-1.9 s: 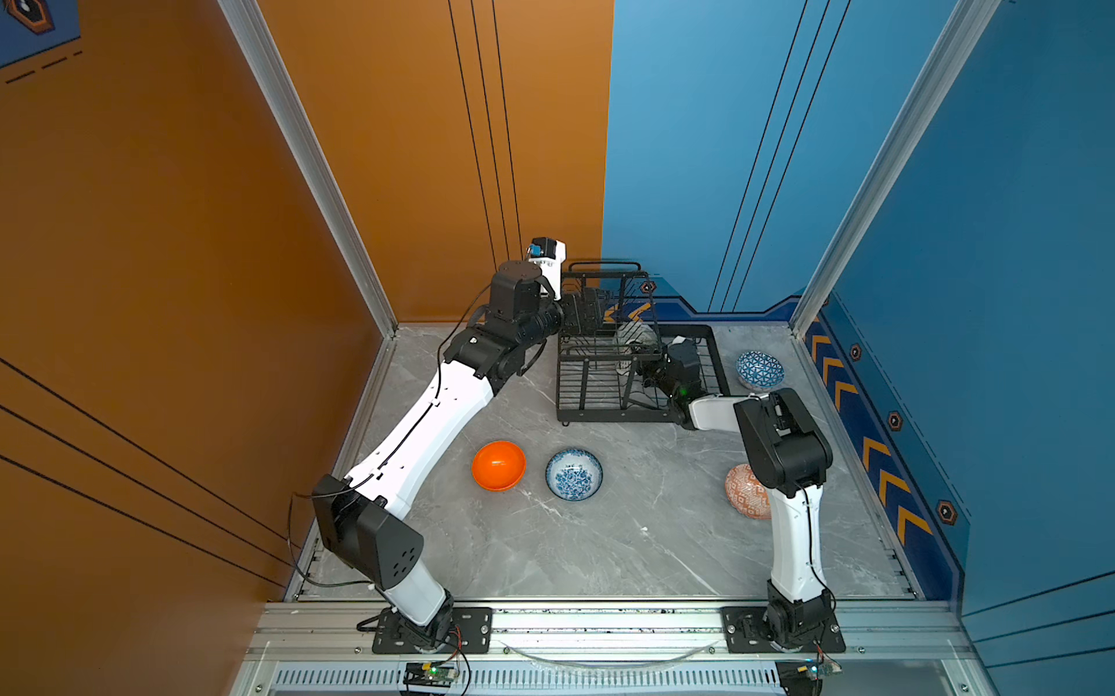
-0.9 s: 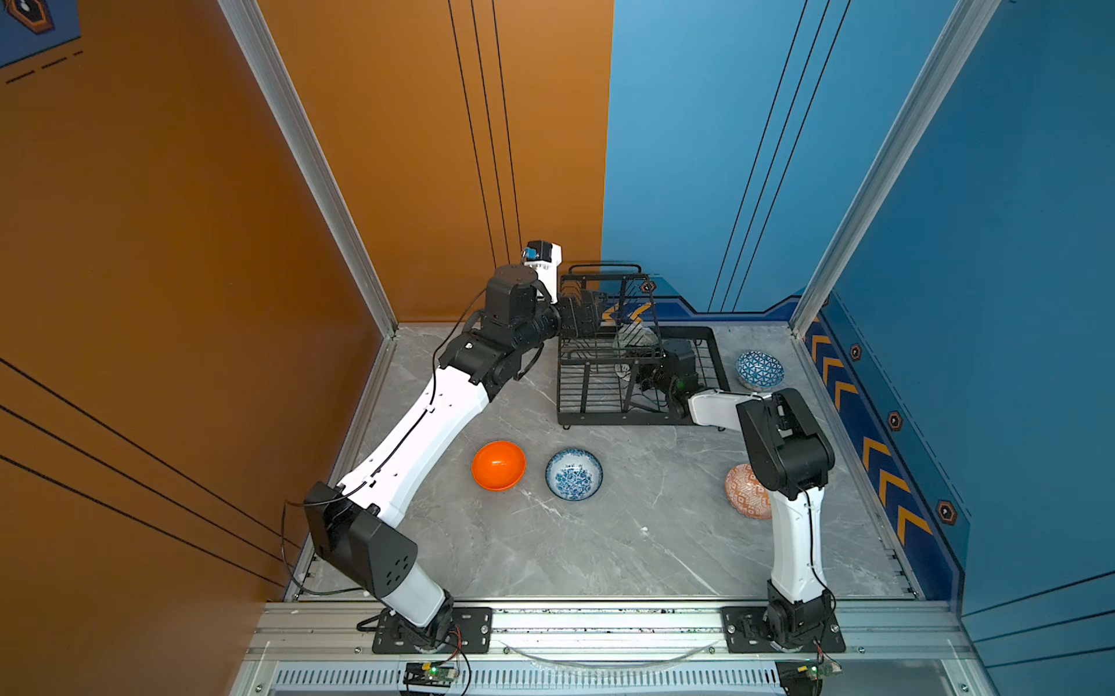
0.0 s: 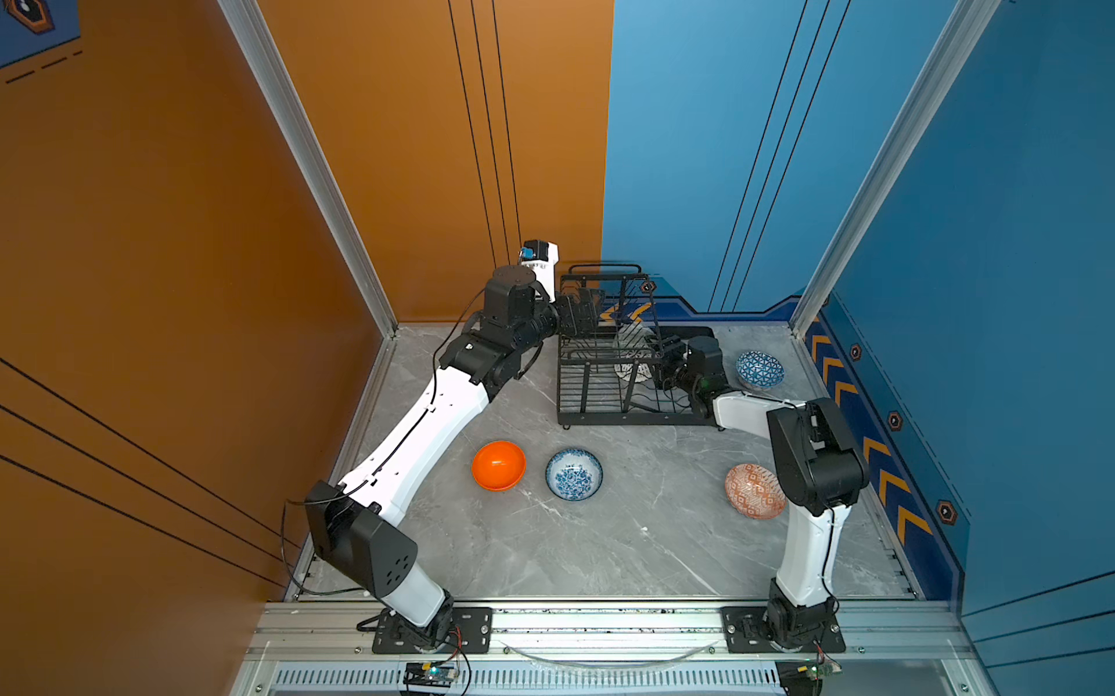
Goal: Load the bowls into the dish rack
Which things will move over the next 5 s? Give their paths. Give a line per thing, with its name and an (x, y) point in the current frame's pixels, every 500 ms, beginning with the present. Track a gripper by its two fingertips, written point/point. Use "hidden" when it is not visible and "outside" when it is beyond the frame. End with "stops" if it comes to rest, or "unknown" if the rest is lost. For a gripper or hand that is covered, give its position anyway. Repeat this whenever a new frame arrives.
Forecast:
orange bowl: (498, 465) (498, 465) (498, 465) (498, 465) (502, 463) (509, 456) (500, 367) (474, 271) (528, 240) (554, 237) (574, 239)
robot's left gripper: (559, 295)/(602, 293) (488, 339)/(527, 317) (463, 437)/(499, 407) (467, 492)/(499, 465) (482, 492)/(497, 480) (491, 484)/(493, 483) (482, 386)/(484, 384) (456, 288)/(458, 287) (501, 252)/(504, 251) (530, 246)/(533, 245) (545, 246)/(548, 245)
robot's right gripper: (647, 337)/(649, 361) (677, 334)/(684, 368) (727, 314)/(749, 346) (726, 313)/(749, 344) (721, 314)/(744, 345) (717, 306)/(739, 338) (703, 273)/(724, 305) (644, 226)/(657, 264) (600, 205)/(601, 250) (587, 199)/(580, 243) (583, 211)/(577, 240)

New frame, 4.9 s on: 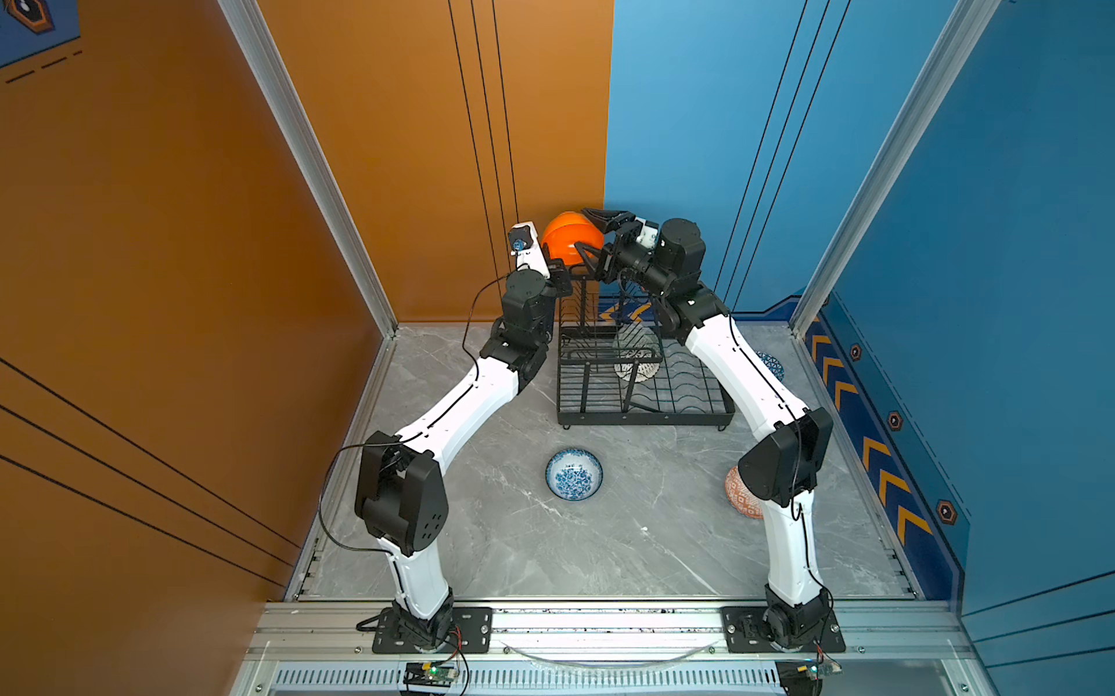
orange bowl: (573, 238) (575, 242) (577, 245) (581, 245) (603, 241) (671, 254) (682, 289) (677, 329) (668, 365) (650, 376) (632, 378)
robot's left gripper: (544, 246)/(547, 246) (550, 254)/(553, 253) (552, 258)/(555, 258) (548, 256)/(565, 254) (524, 250)/(576, 243) (551, 266)/(598, 258) (580, 275)/(622, 266) (588, 310)/(630, 310) (585, 319)/(629, 329) stops
robot's right gripper: (583, 210)/(576, 243) (584, 217)/(581, 227) (582, 220)/(581, 225) (585, 223)/(585, 226) (608, 216)/(607, 219) (670, 228)/(669, 231) (703, 303)/(703, 306) (688, 332)/(688, 335) (669, 345)/(669, 348) (646, 358)/(646, 360) (633, 355)/(633, 358)

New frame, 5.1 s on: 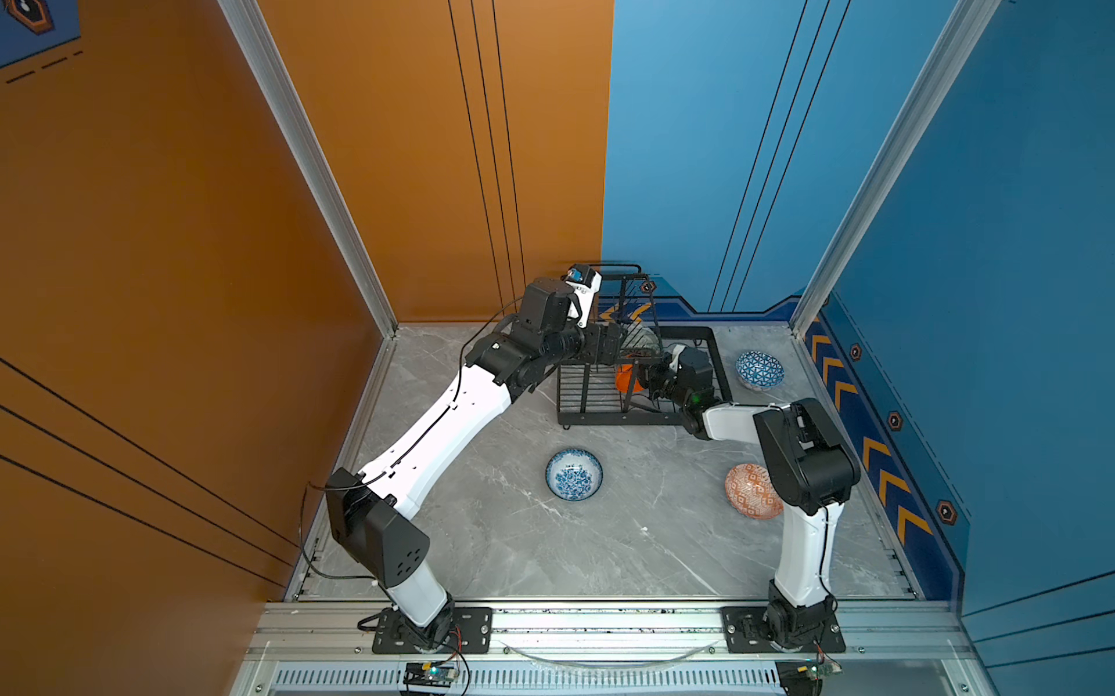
robot's left gripper: (582, 321)/(625, 334) (580, 321)/(624, 333) (579, 323)/(623, 335) (578, 328)/(621, 340) (577, 329)/(620, 341) (576, 328)/(620, 340) (575, 328)/(619, 339) (572, 327)/(616, 338) (556, 324)/(602, 333) (485, 366)/(528, 350) (523, 467)/(564, 451)
robot's right gripper: (631, 357)/(631, 359) (630, 356)/(630, 359) (631, 360)/(631, 362) (632, 365)/(632, 367) (633, 366)/(633, 369) (628, 369)/(628, 375) (628, 368)/(628, 378) (636, 366)/(638, 383) (654, 357)/(658, 389) (703, 348)/(713, 384) (716, 316)/(736, 349)

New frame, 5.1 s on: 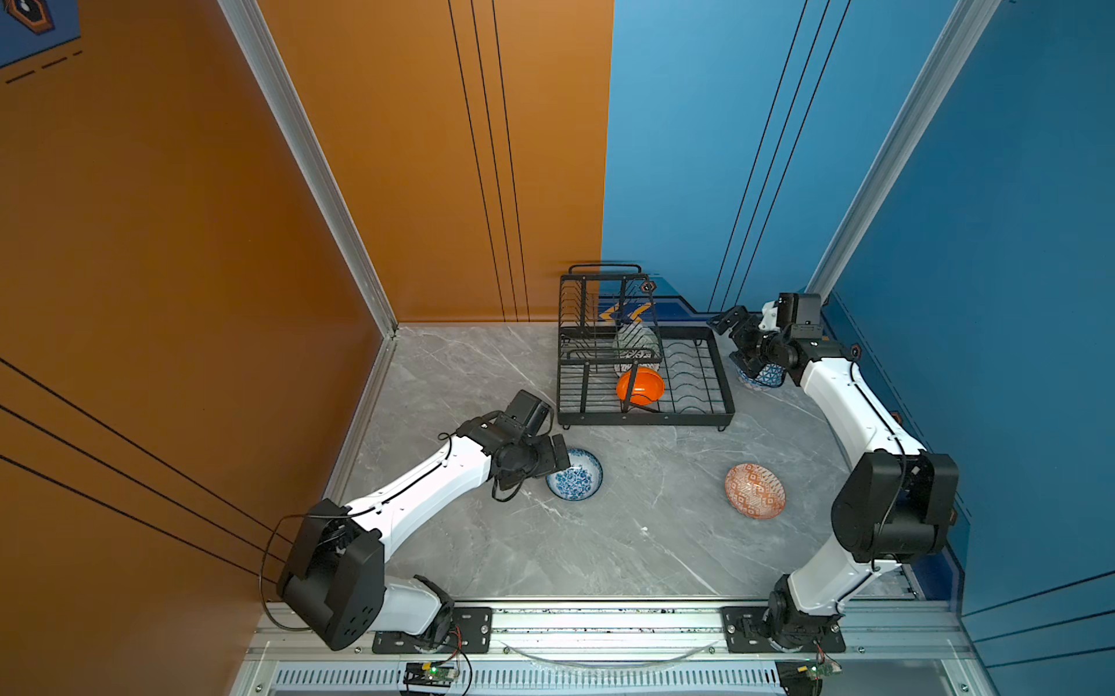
blue and white floral bowl: (573, 473) (573, 473) (575, 473) (576, 466) (540, 423) (493, 341) (524, 264) (555, 254) (580, 254) (591, 255) (592, 258)
robot's left gripper: (524, 476)/(567, 461) (537, 490)/(563, 482) (549, 481)/(558, 478) (553, 475)/(555, 474) (515, 435)/(517, 434) (472, 358)/(474, 356) (498, 273)/(500, 272) (523, 255)/(525, 255) (552, 251)/(555, 251) (564, 252)/(567, 253) (564, 258)/(566, 258)
robot's right gripper: (708, 322)/(729, 354) (697, 337)/(720, 368) (702, 335)/(724, 367) (703, 333)/(723, 367) (693, 321)/(711, 355) (671, 269)/(688, 304) (629, 218)/(636, 260) (611, 201)/(606, 249) (599, 208)/(593, 247) (597, 223)/(594, 241) (597, 232)/(596, 236)

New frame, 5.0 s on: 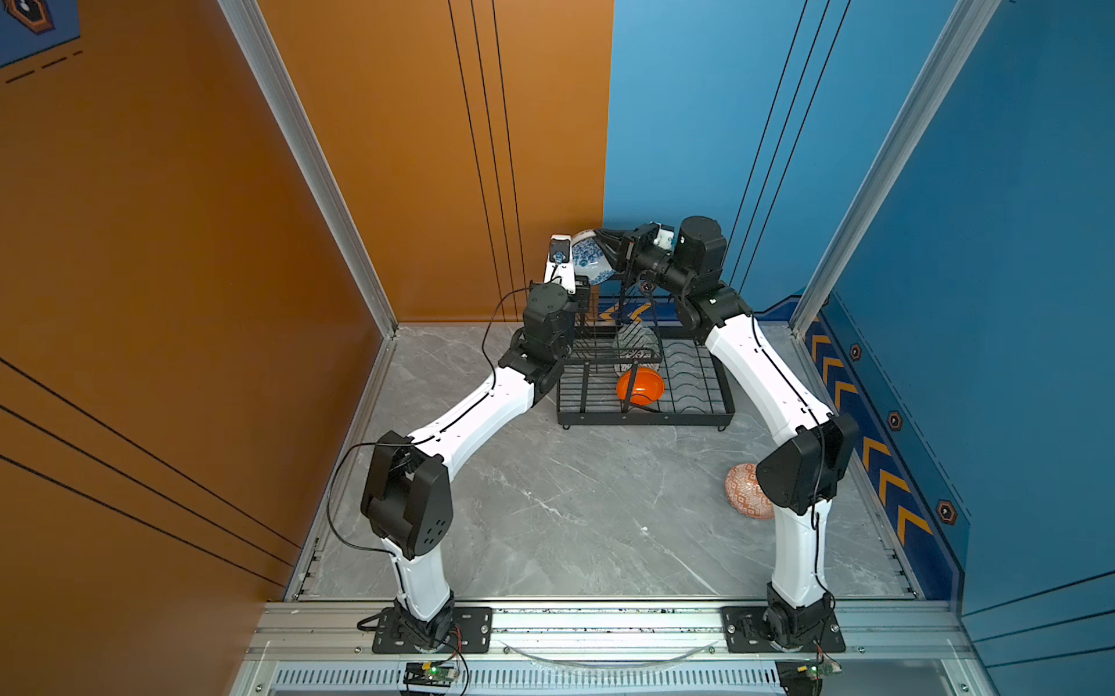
blue and white floral bowl: (592, 258) (591, 259) (596, 263) (597, 269) (598, 271) (601, 269) (618, 263) (662, 259) (708, 270) (695, 317) (689, 320)
robot's left gripper: (564, 258)/(566, 258) (562, 258)/(564, 258) (569, 259)/(572, 260) (571, 269)/(574, 270) (578, 271)/(581, 272) (575, 263)/(596, 268) (541, 255)/(598, 259) (553, 231)/(609, 232) (611, 268)/(659, 273) (593, 292)/(637, 302) (592, 292)/(636, 303)
robot's right gripper: (597, 232)/(596, 236) (598, 236)/(597, 242) (606, 239)/(605, 248) (601, 246)/(600, 258) (598, 247)/(597, 251) (602, 250)/(601, 254) (618, 239)/(618, 244) (671, 231)/(671, 235) (716, 246)/(715, 249) (696, 295)/(697, 298) (691, 301)/(691, 303)

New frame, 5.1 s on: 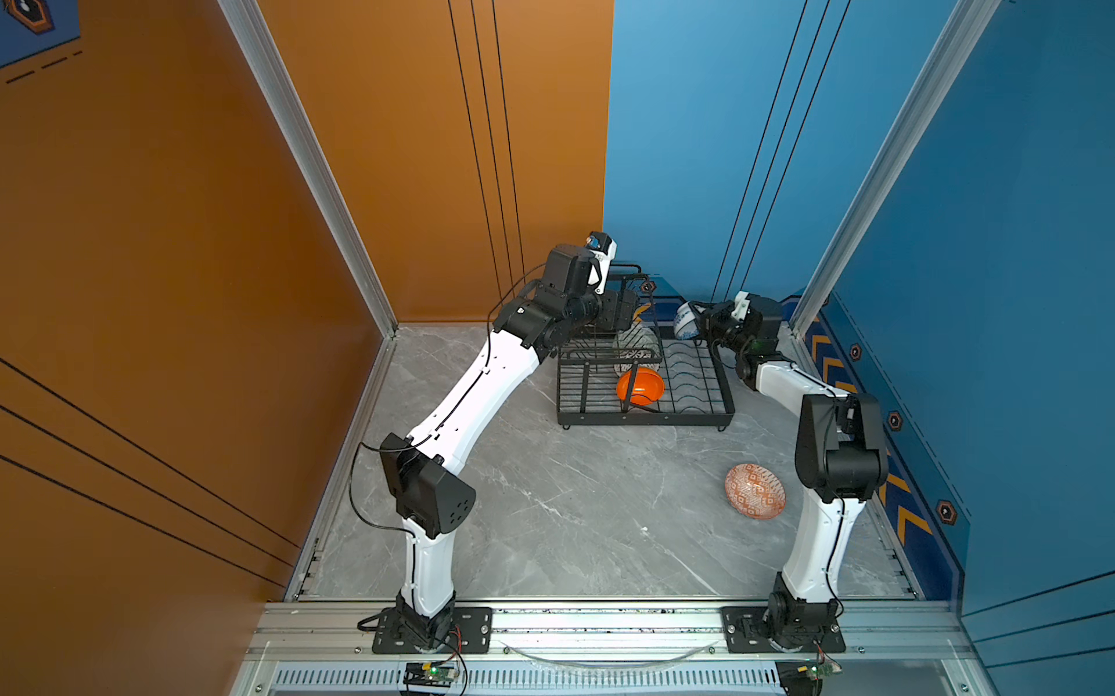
blue and white floral bowl: (688, 320) (683, 331) (679, 336) (676, 339) stops
robot's right gripper: (690, 303)/(690, 306) (687, 312)/(687, 315) (681, 317)/(681, 320) (681, 322)/(681, 325) (683, 321)/(682, 324) (681, 325)/(681, 328) (682, 326)/(682, 328) stops

